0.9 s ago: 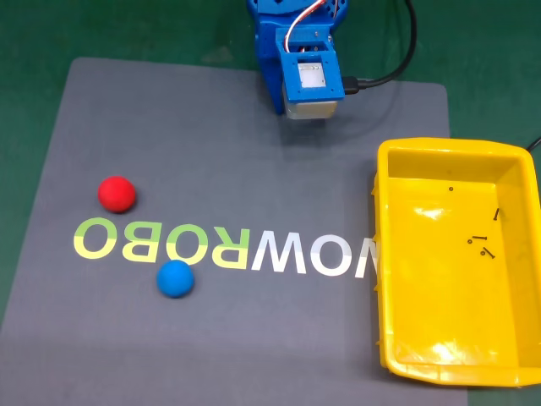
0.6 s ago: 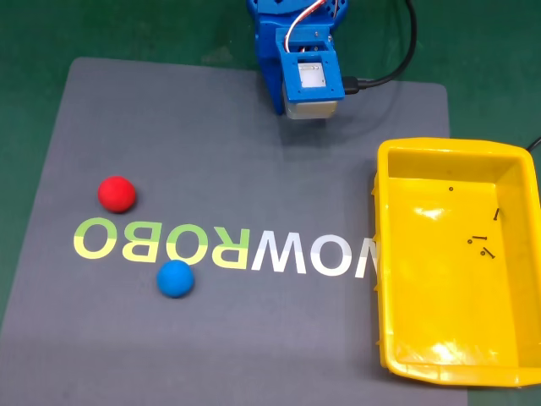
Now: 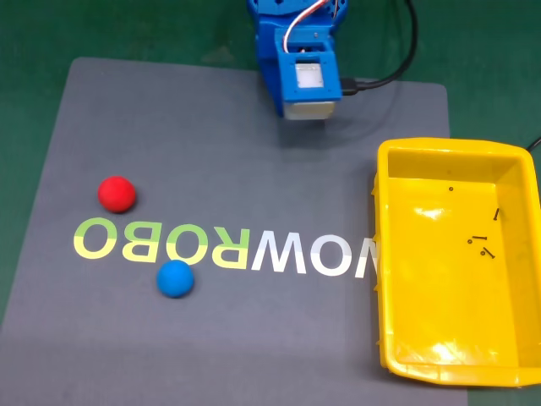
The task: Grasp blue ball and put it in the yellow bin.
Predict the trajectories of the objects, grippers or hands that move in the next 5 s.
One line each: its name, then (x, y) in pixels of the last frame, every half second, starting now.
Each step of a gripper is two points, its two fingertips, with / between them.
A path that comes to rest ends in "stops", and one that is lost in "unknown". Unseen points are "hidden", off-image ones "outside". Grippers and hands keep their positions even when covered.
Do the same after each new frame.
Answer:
blue ball: (175, 278) (175, 278) (175, 278) (175, 278) (175, 278) (175, 278) (168, 276) (202, 266) (301, 226) (404, 191) (470, 181)
blue robot gripper: (281, 116)/(292, 114) (277, 131)/(336, 126) (252, 151)/(319, 154) (184, 205)/(255, 216) (151, 255)/(218, 270) (147, 271)/(203, 283) (148, 273)/(187, 283) (182, 266)/(221, 273) (280, 232)/(323, 232) (383, 203)/(422, 193) (446, 187)/(489, 164)

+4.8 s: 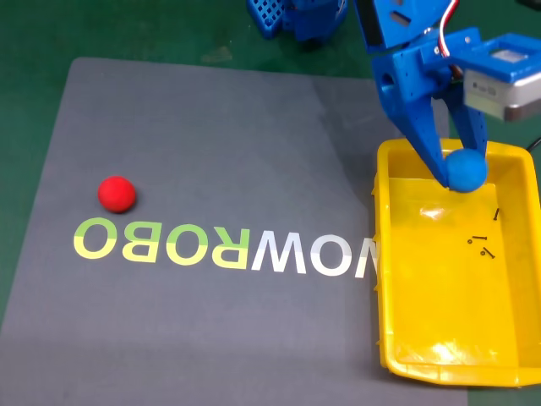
blue ball: (465, 170) (477, 197) (489, 224) stops
blue robot gripper: (445, 186)/(482, 169) (447, 188)/(501, 157) (448, 189)/(520, 145) (393, 169)/(445, 139) (339, 149)/(369, 133) (284, 129)/(294, 127) (276, 120)/(284, 118) (275, 112)/(283, 111) stops

